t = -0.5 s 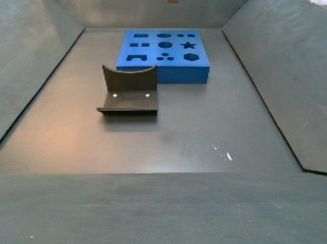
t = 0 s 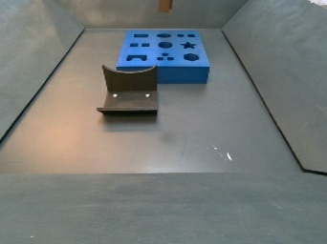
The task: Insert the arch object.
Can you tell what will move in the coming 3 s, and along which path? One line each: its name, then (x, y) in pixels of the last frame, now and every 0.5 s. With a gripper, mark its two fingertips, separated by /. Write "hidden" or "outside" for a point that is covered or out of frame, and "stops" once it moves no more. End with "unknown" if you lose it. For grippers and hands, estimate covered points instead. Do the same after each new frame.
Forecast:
brown arch peg: (165, 6) (154, 13) (146, 18) (142, 21) (138, 24) (135, 28) (135, 31)
robot gripper: outside outside outside outside outside (133, 8)/(134, 5) (135, 19)/(135, 15)

